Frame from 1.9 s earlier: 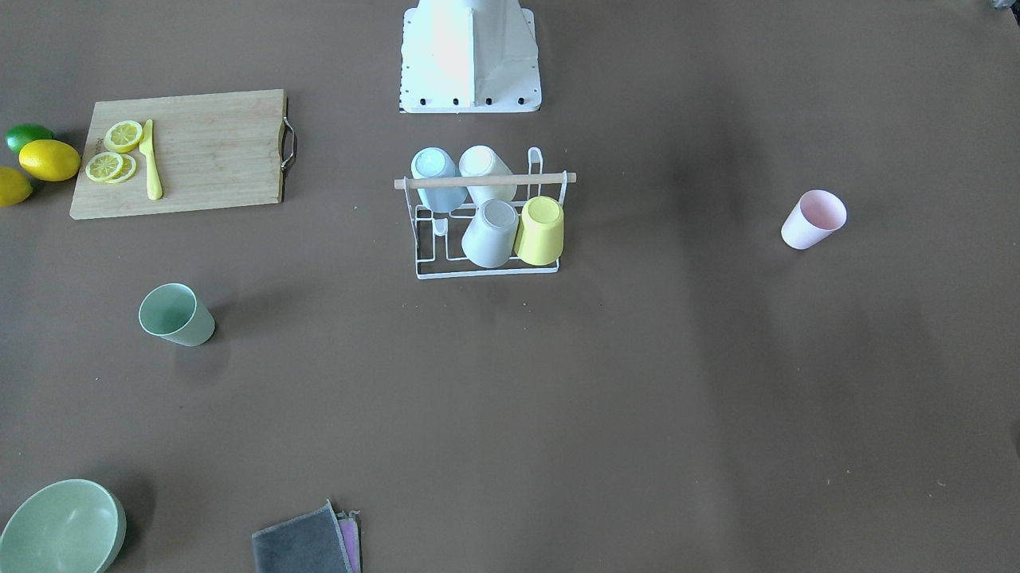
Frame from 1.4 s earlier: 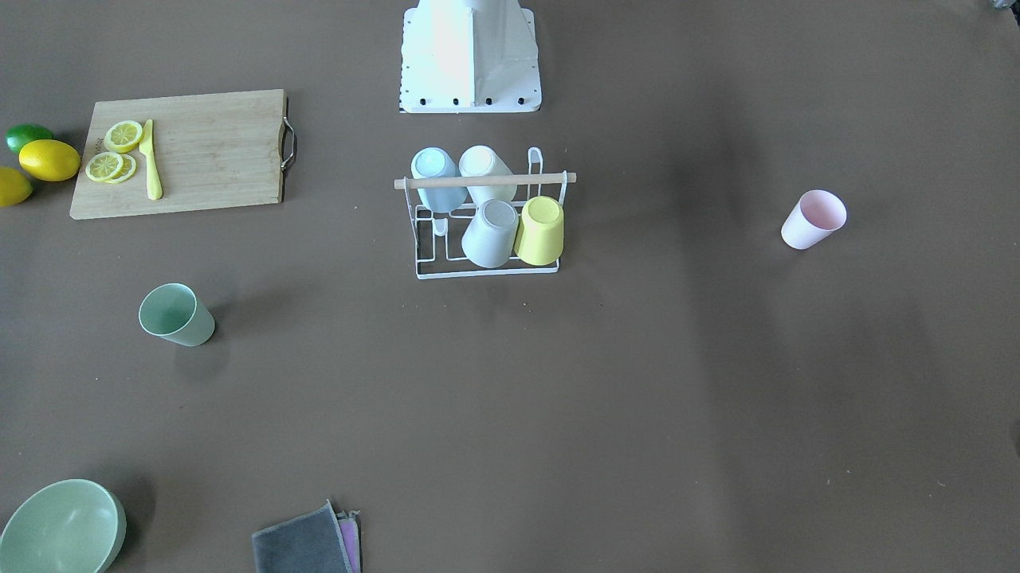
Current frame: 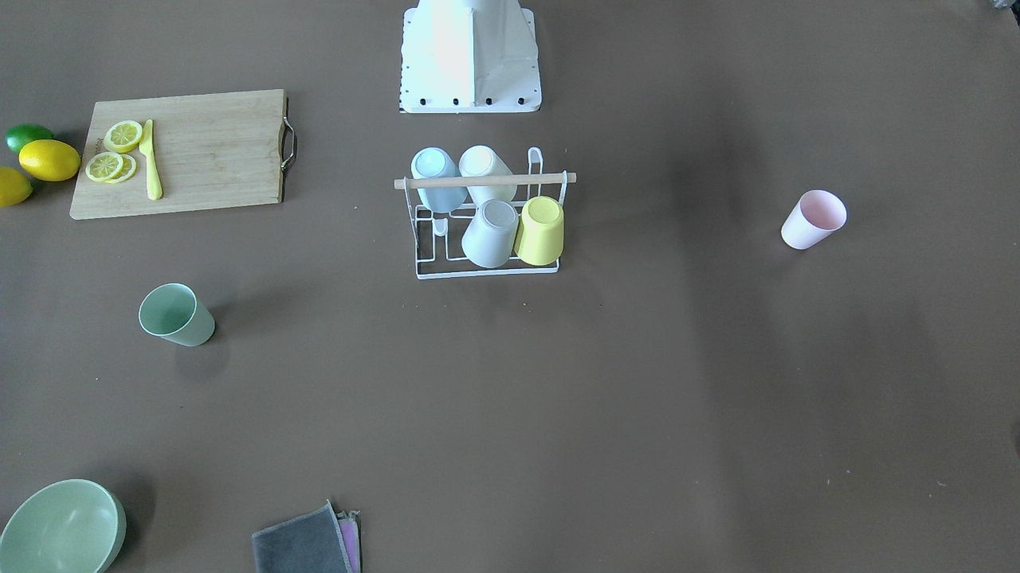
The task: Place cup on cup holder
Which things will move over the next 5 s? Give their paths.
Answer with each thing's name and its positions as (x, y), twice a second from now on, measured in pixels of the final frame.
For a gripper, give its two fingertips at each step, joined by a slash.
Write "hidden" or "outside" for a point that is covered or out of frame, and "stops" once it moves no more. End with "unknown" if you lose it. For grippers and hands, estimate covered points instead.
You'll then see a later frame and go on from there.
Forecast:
robot's right gripper: outside outside outside outside (91, 296)/(14, 323) (173, 292)/(102, 321) (205, 311)/(134, 343) (216, 333)/(147, 373) (224, 320)/(160, 360) (215, 301)/(160, 346) (220, 321)/(175, 371)

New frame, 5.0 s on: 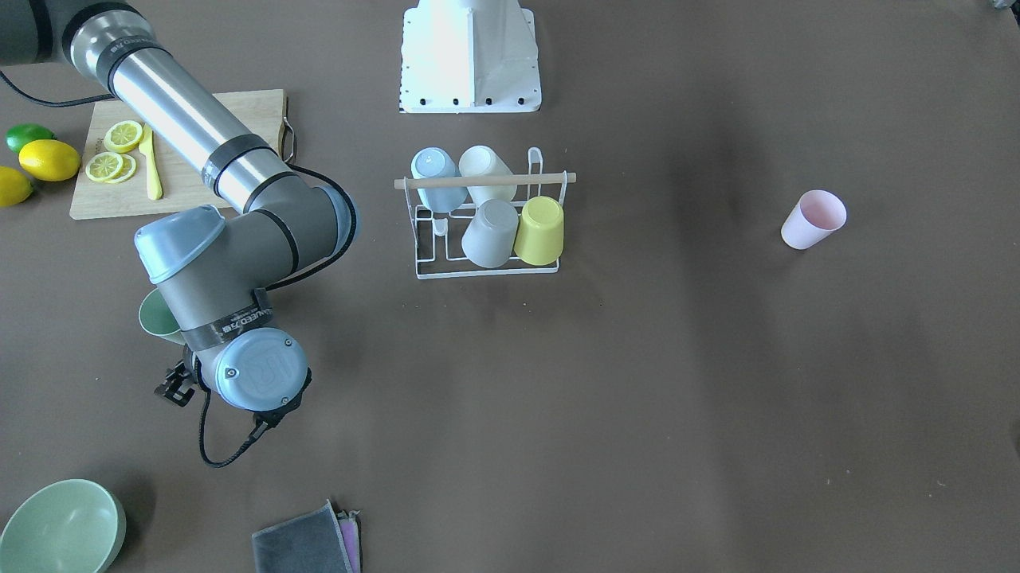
green cup: (175, 315) (175, 315) (175, 315) (175, 315) (175, 315) (175, 315) (169, 313) (163, 310) (158, 308) stops
robot's left gripper: outside outside outside outside/(1007, 237) outside/(974, 246) (968, 274)/(899, 253) (927, 291)/(861, 273) (875, 278)/(813, 266) (856, 265)/(798, 253) (850, 263)/(795, 248) (829, 253)/(776, 242)
robot's right gripper: (221, 321)/(176, 372) (218, 314)/(181, 368) (219, 307)/(185, 360) (211, 303)/(181, 357) (206, 302)/(182, 357) (198, 298)/(177, 353) (188, 295)/(168, 350) (179, 290)/(159, 345) (169, 285)/(149, 340) (166, 286)/(147, 338) (161, 293)/(146, 335)

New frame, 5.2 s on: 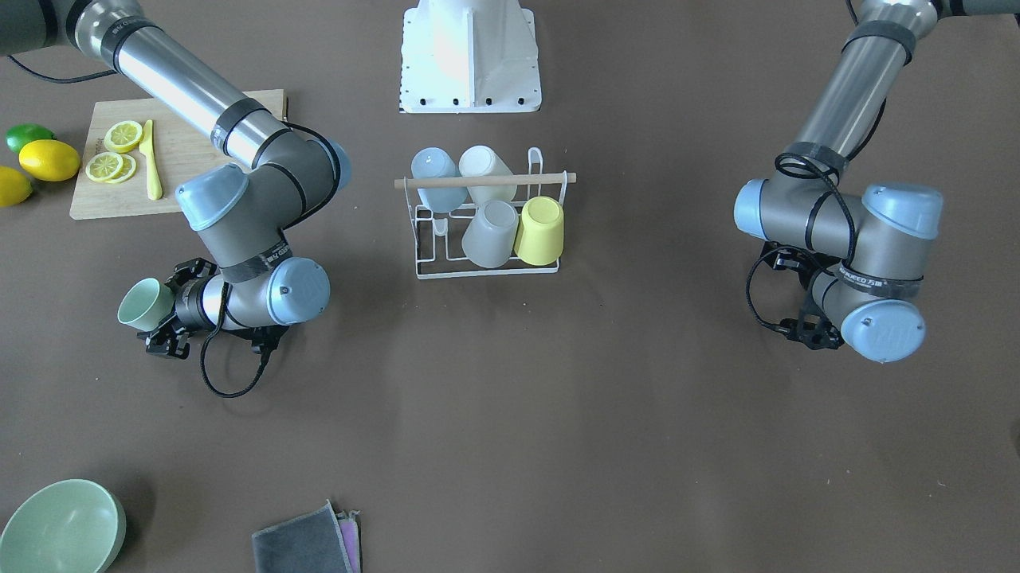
green cup: (153, 307) (124, 308) (94, 308) (80, 309) (105, 311) (129, 312) (151, 305) (167, 274) (185, 246) (207, 222) (242, 203)
pink cup: hidden hidden hidden hidden hidden hidden (858, 206) (863, 206) (862, 212) (849, 224) (828, 228)
robot's left gripper: (825, 248)/(773, 238) (824, 241)/(773, 232) (829, 237)/(778, 228) (827, 237)/(778, 227) (821, 229)/(785, 223) (836, 223)/(797, 216) (854, 224)/(812, 214) (874, 229)/(829, 213) (873, 243)/(829, 219) (851, 269)/(806, 239) (821, 249)/(777, 214)
robot's right gripper: (160, 294)/(145, 336) (151, 298)/(136, 341) (122, 307)/(105, 353) (90, 291)/(67, 337) (109, 279)/(80, 326) (151, 297)/(118, 341) (178, 290)/(147, 333) (205, 258)/(176, 304) (223, 227)/(195, 276) (251, 199)/(223, 251) (353, 173)/(327, 226)

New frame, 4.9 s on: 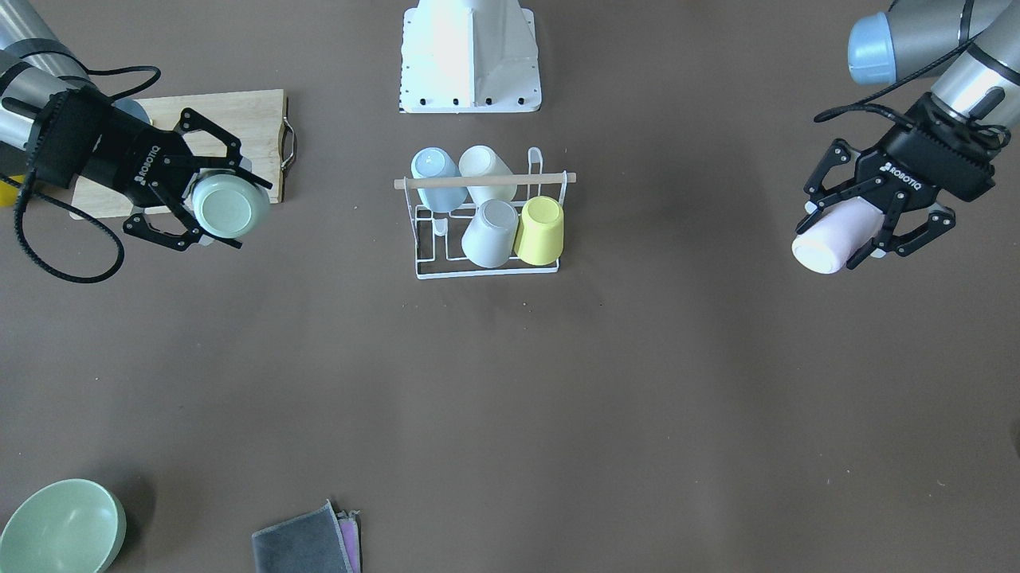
green cup: (225, 204) (306, 201) (388, 199) (447, 198) (448, 199) (446, 203) (444, 209) (443, 214) (445, 213) stops
pink cup: (838, 234) (788, 207) (737, 180) (689, 160) (647, 156) (626, 139) (600, 121) (561, 103) (553, 110) (549, 118) (543, 126)
robot's left gripper: (828, 254)/(783, 221) (800, 221)/(760, 180) (765, 198)/(728, 152) (685, 191)/(654, 146) (647, 176)/(618, 133) (635, 154)/(606, 114) (604, 135)/(580, 94) (560, 114)/(537, 75) (550, 112)/(526, 77) (548, 125)/(523, 92) (547, 137)/(520, 105)
robot's right gripper: (327, 178)/(301, 231) (422, 170)/(395, 220) (475, 187)/(446, 231) (481, 197)/(456, 238) (479, 197)/(455, 237) (477, 199)/(454, 238) (474, 208)/(450, 247) (473, 214)/(448, 253) (474, 213)/(450, 251) (476, 208)/(453, 246) (478, 205)/(455, 243)

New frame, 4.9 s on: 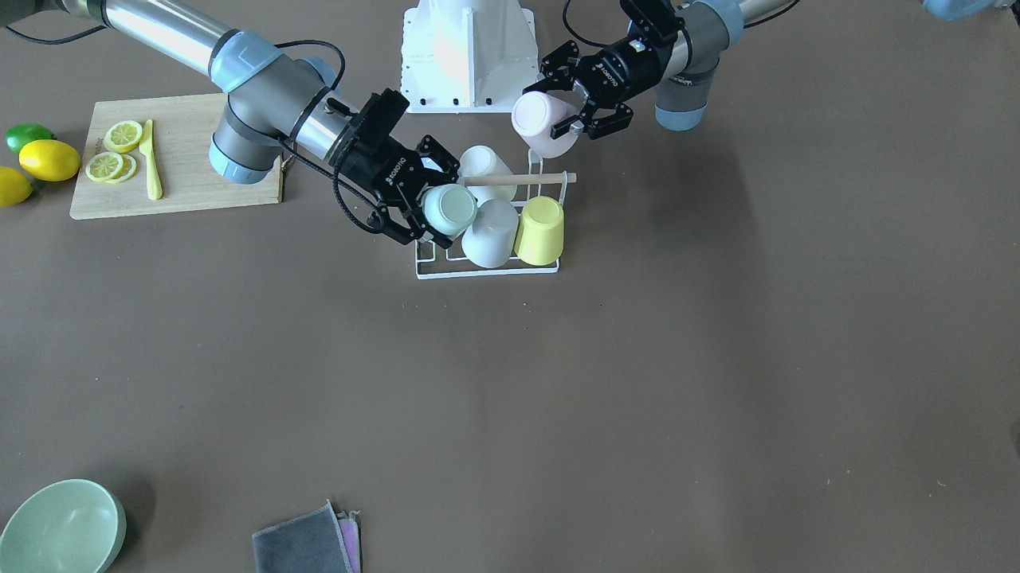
green cup: (448, 209) (448, 210) (443, 234) (440, 245) stops
pink cup: (545, 124) (537, 133) (538, 138) (540, 143) (542, 146) (539, 156) (536, 166) stops
robot's left gripper: (548, 137)/(521, 104) (540, 143)/(513, 111) (541, 149)/(514, 117) (545, 155)/(518, 123) (546, 160)/(520, 129) (560, 164)/(522, 120) (577, 146)/(535, 103) (613, 205)/(563, 163) (694, 291)/(633, 250) (791, 290)/(729, 253) (867, 273)/(806, 254)
robot's right gripper: (477, 206)/(455, 244) (479, 201)/(456, 241) (479, 192)/(448, 243) (478, 192)/(448, 243) (481, 184)/(449, 236) (477, 139)/(440, 191) (401, 130)/(351, 177) (285, 178)/(223, 218) (105, 228)/(22, 248) outside outside

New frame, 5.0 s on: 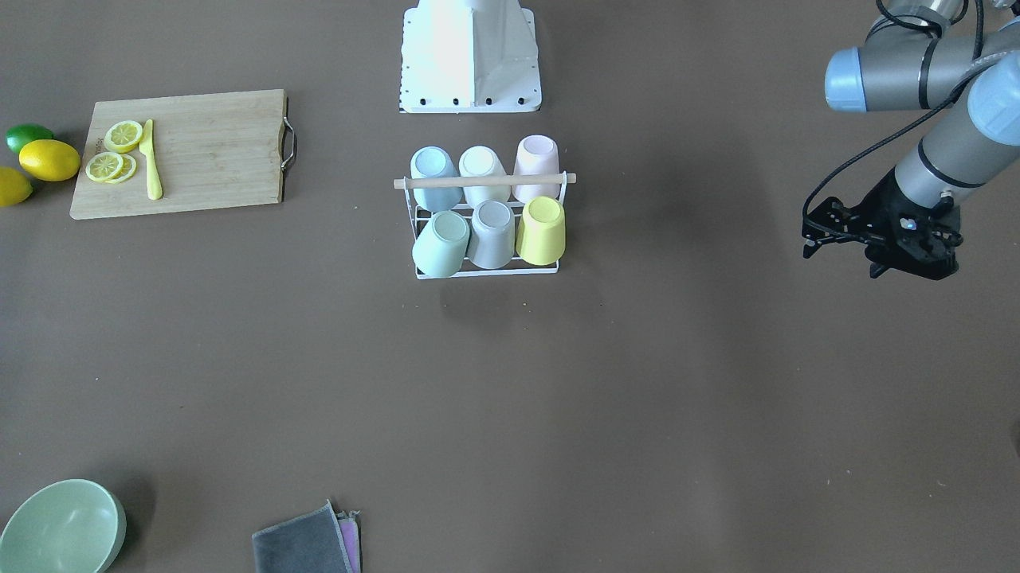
robot's left gripper: (871, 272)/(810, 254) (957, 246)/(897, 240) outside/(999, 203) outside outside stops

